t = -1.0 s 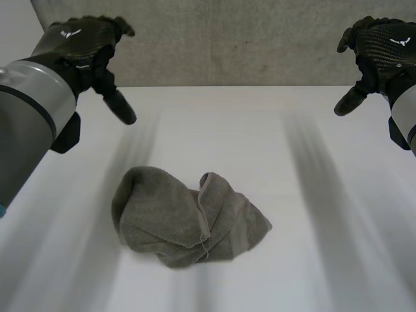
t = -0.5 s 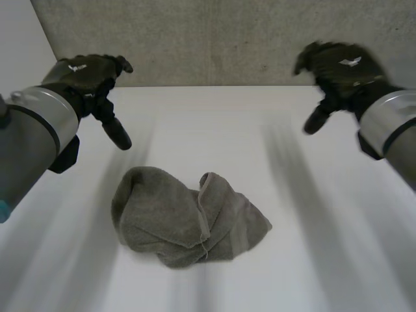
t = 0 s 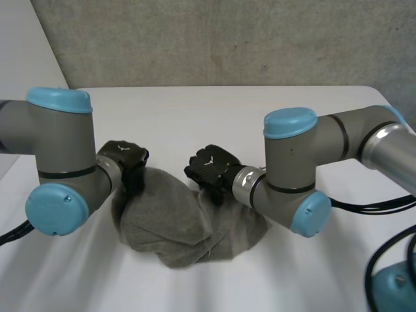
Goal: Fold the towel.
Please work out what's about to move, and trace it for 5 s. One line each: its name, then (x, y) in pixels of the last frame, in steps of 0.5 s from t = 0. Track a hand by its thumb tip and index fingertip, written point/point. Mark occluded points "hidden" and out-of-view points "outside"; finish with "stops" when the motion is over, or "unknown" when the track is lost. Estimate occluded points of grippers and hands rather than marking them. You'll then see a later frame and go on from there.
gray towel: (186, 218) (185, 10) (192, 65) (200, 120) (207, 175) (205, 175) (204, 175) (203, 175) (205, 172) stops
left hand: (135, 192)/(144, 168) outside outside outside (129, 189)/(148, 154) (121, 182)/(137, 155) (112, 176)/(126, 157) (93, 183)/(103, 166) (69, 182)/(75, 163) (70, 186)/(76, 167) (69, 186)/(76, 167)
right hand: (217, 202)/(190, 177) outside outside outside (303, 222)/(281, 190) (303, 221)/(282, 190) (304, 219)/(283, 189) (306, 216)/(286, 185) (324, 206)/(309, 173) (315, 228)/(299, 198) (320, 226)/(305, 195)

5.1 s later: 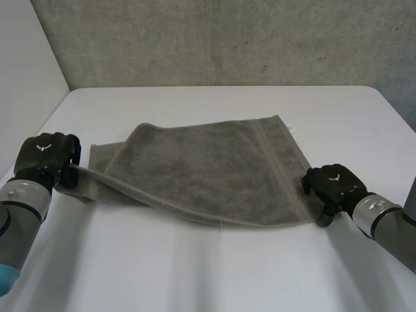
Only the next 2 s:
left hand: (69, 186)/(75, 167) (69, 189)/(75, 169) (70, 190)/(76, 170) (72, 190)/(78, 170) (74, 192)/(80, 172)
right hand: (322, 224)/(307, 193) (321, 220)/(306, 185) (318, 213)/(304, 185) (325, 196)/(312, 180) (324, 198)/(311, 184)

